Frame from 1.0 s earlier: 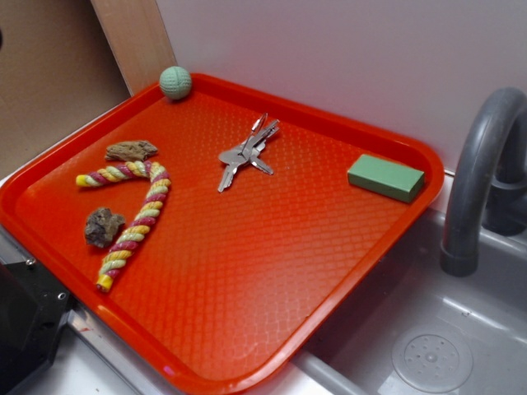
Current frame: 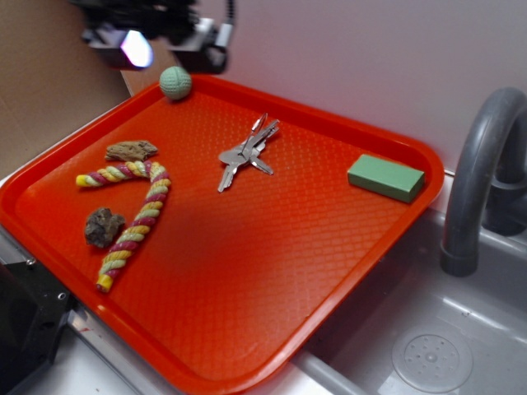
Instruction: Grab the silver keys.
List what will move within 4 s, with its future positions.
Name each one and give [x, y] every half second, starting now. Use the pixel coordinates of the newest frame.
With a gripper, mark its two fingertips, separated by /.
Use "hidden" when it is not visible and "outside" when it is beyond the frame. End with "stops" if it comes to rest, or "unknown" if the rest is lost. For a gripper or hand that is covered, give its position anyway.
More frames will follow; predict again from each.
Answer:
silver keys: [247, 151] [247, 151] [247, 151] [246, 150] [246, 150] [246, 150] [215, 122] [175, 87] [152, 66]
robot's right gripper: [144, 64]/[203, 66] [220, 101]/[276, 109] [217, 118]/[268, 133] [232, 129]/[282, 143] [238, 127]/[287, 146] [251, 126]/[285, 142] [253, 137]/[267, 143] [201, 84]/[210, 87] [136, 12]/[142, 13]

